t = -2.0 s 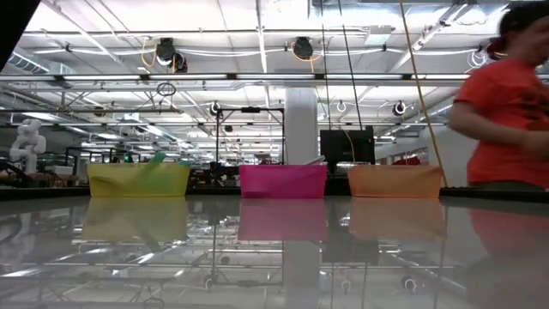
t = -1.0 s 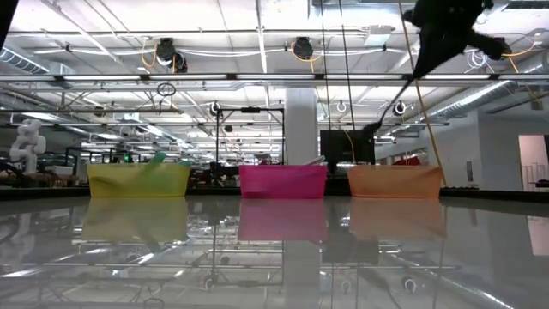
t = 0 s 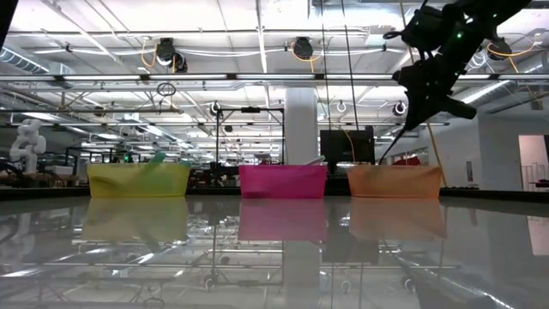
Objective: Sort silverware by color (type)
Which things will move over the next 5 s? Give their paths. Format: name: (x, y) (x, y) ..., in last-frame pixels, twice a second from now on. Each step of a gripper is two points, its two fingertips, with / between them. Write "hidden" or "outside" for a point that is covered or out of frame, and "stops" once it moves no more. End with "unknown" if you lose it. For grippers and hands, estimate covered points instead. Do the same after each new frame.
black plastic spoon: (384, 157) (387, 160) (396, 160) (401, 162) (400, 162) (404, 171) (408, 179) stops
robot's right gripper: (407, 129)/(407, 128) (405, 133)/(401, 130) (419, 135)/(414, 125) (432, 140)/(429, 126) (422, 135)/(421, 126) (427, 156)/(430, 145) (423, 126)/(431, 120) (450, 138)/(451, 136) (460, 162)/(460, 161) (449, 167)/(449, 167) (454, 145)/(454, 145)

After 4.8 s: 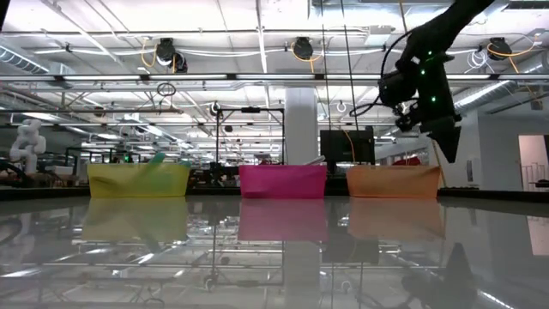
robot's left gripper: outside outside outside outside outside (219, 24)/(219, 24) (176, 72)/(176, 72) (164, 87)/(164, 87) (172, 117)/(172, 117) (155, 129)/(155, 129) (144, 100)/(144, 100)
robot's right gripper: (456, 161)/(456, 161) (412, 91)/(412, 91) (393, 11)/(393, 11) (383, 0)/(383, 0) outside outside (386, 44)/(386, 44) (392, 80)/(392, 80) (407, 114)/(407, 114) (406, 125)/(406, 125) (406, 97)/(406, 97)

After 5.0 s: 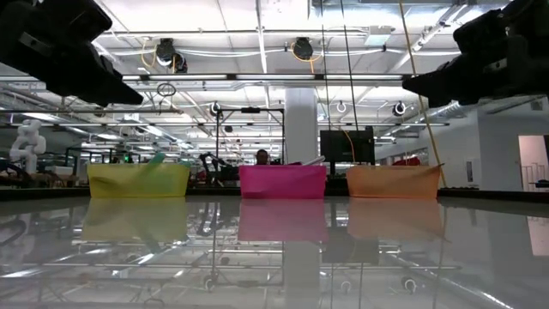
robot's left gripper: (144, 100)/(144, 100) (129, 117)/(129, 117) (131, 113)/(131, 113) (139, 143)/(139, 143) (137, 136)/(137, 136) (131, 127)/(131, 127) (137, 118)/(137, 118) (141, 119)/(141, 119) (134, 88)/(134, 88) (124, 75)/(124, 75) (129, 75)/(129, 75)
robot's right gripper: (406, 97)/(406, 97) (414, 129)/(414, 129) (413, 122)/(413, 122) (414, 120)/(414, 120) (417, 125)/(417, 125) (422, 111)/(422, 111) (431, 98)/(431, 98) stops

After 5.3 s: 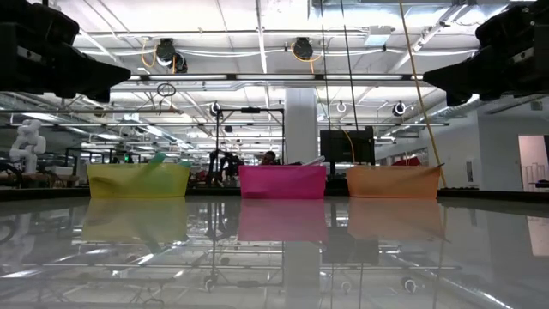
robot's right gripper: (427, 93)/(427, 93) (444, 82)/(444, 82) (442, 76)/(442, 76) (432, 85)/(432, 85) (431, 91)/(431, 91) stops

